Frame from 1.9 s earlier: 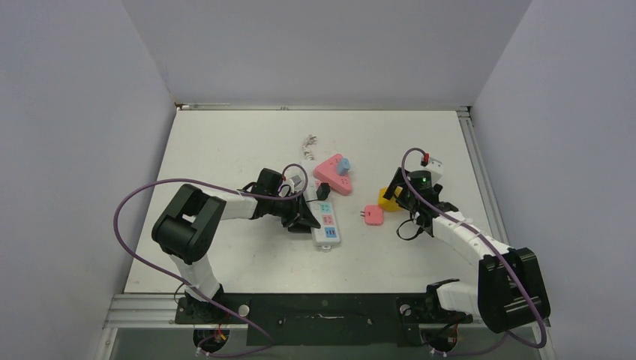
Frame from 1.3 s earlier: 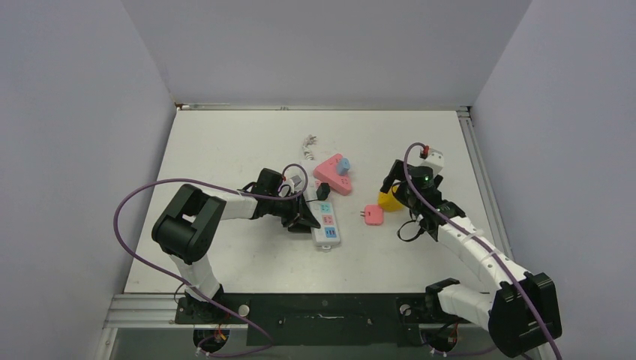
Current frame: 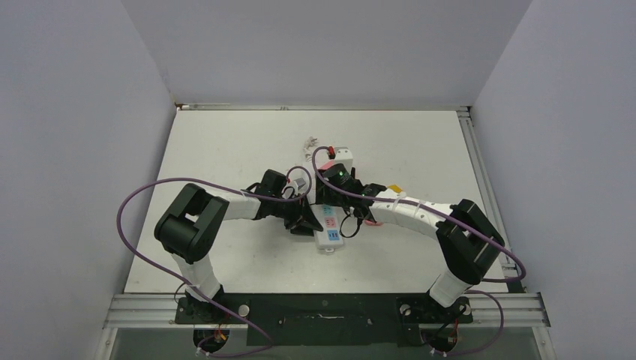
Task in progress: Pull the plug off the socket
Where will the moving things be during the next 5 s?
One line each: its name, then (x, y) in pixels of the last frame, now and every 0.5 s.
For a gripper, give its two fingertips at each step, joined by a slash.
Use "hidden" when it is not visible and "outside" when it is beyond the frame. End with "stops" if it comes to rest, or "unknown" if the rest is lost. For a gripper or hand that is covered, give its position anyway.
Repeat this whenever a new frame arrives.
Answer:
robot's left gripper: (319, 233)/(323, 230) (319, 233)/(323, 230) (311, 234)/(324, 225) (300, 202)/(313, 196) (308, 201)/(318, 191) (313, 206)/(321, 198) stops

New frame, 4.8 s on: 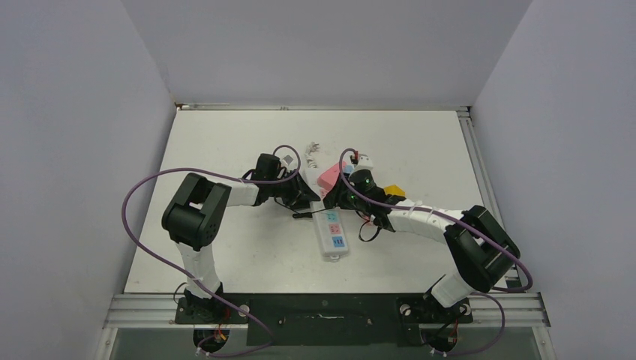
black adapter with cord: (331, 201) (331, 201) (331, 202) (332, 201) (333, 199) (339, 188) (346, 175) (373, 177) (382, 182) (380, 190) (374, 198)
robot's right gripper: (327, 196)/(332, 196) (325, 198)/(331, 198) (326, 198)/(332, 198) (328, 196)/(334, 196) (330, 194)/(335, 194) (330, 189)/(336, 190) (340, 167)/(346, 167) (370, 168)/(377, 168) (401, 161)/(408, 163) (376, 184)/(383, 185) (372, 195)/(378, 195)

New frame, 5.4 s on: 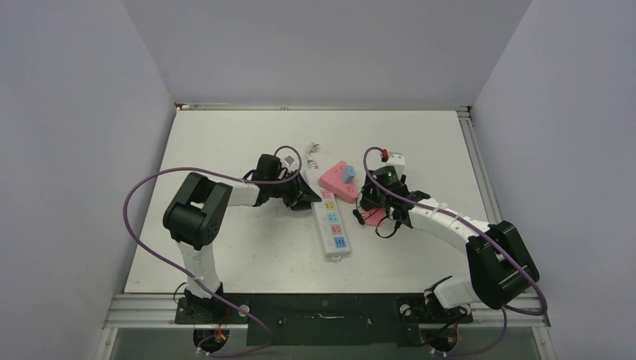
white power strip: (326, 213) (325, 215) (322, 224) (321, 226) (321, 227) (319, 228) (316, 233) (313, 237) (316, 237) (319, 236) (322, 235)
pink triangular socket: (339, 183) (338, 185) (338, 194) (338, 197) (338, 197) (337, 199) stops
light blue plug: (349, 174) (348, 176) (347, 187) (347, 191) hidden hidden hidden hidden hidden hidden hidden
robot's left gripper: (317, 203)/(321, 200) (317, 207)/(320, 203) (313, 216)/(317, 213) (313, 217)/(317, 214) (313, 218)/(318, 214) (308, 221)/(321, 212) (299, 211)/(314, 202) (299, 212)/(314, 202) (301, 213)/(312, 206) (305, 212)/(315, 206) (307, 212)/(316, 205)
robot's right gripper: (366, 194)/(382, 196) (361, 189)/(387, 191) (349, 188)/(372, 186) (340, 187)/(354, 187) (340, 188)/(352, 188) (342, 190)/(349, 190) (336, 194)/(343, 193) (332, 196)/(339, 195) (330, 195)/(337, 194) (333, 194)/(340, 193) (336, 193)/(343, 193)

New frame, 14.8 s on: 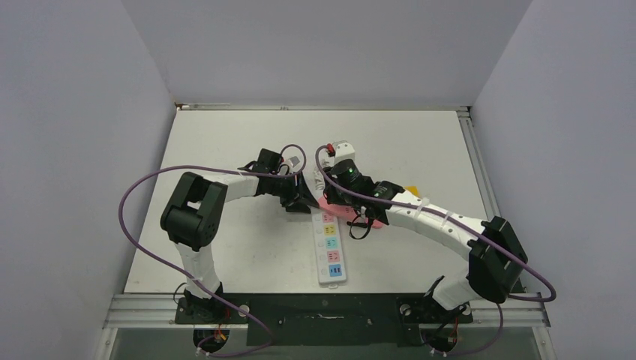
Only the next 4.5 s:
robot's left gripper: (313, 211)/(318, 207) (309, 213)/(321, 206) (297, 190)/(314, 187) (288, 182)/(307, 181) (287, 183)/(307, 181) (287, 183)/(307, 181) (286, 183)/(305, 180) (293, 184)/(310, 182) (297, 195)/(313, 191) (303, 206)/(313, 203)
robot's right gripper: (327, 190)/(333, 188) (334, 185)/(341, 184) (385, 183)/(392, 183) (384, 199)/(391, 200) (384, 206)/(391, 206) (379, 206)/(396, 206) (371, 191)/(395, 191) (347, 184)/(370, 180) (333, 192)/(351, 189) (329, 195)/(343, 194)

